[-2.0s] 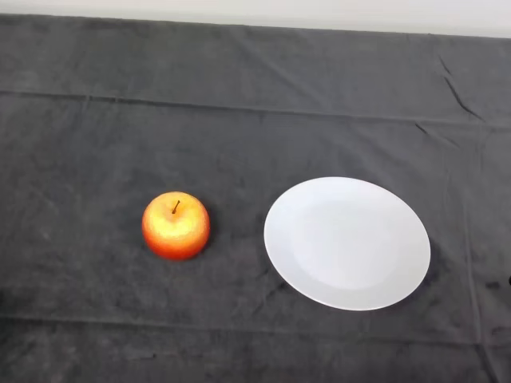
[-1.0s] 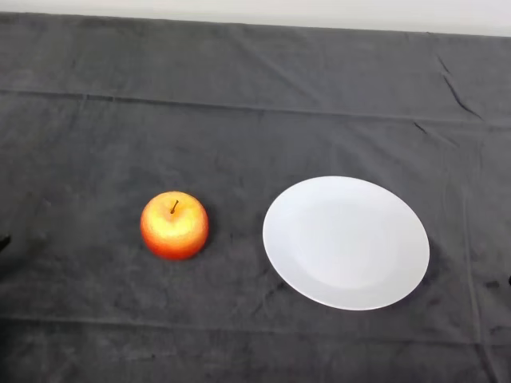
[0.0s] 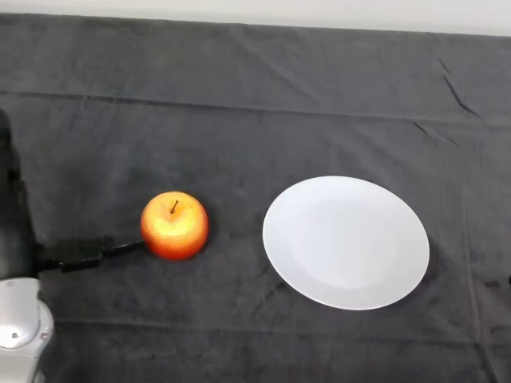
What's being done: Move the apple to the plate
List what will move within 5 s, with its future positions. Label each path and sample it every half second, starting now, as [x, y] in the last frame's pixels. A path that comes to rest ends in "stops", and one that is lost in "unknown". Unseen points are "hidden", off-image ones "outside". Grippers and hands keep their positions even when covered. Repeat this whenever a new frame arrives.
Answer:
red and yellow apple: [175, 226] [175, 226] [175, 223] [177, 214] [182, 206] [194, 168] [249, 153] [323, 161] [352, 195] [355, 223] [354, 228]
robot's left hand: [76, 187] [124, 187] [147, 208] [165, 195] [199, 213] [211, 176] [265, 166] [335, 177] [362, 212] [365, 239] [360, 243]

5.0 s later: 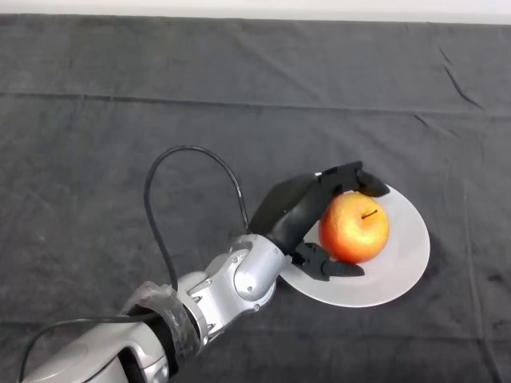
red and yellow apple: [354, 228] [356, 235] [348, 239] [349, 240] [350, 241] stops
robot's left hand: [360, 243] [363, 234] [330, 206] [263, 129] [181, 80] [67, 66] outside outside outside stops

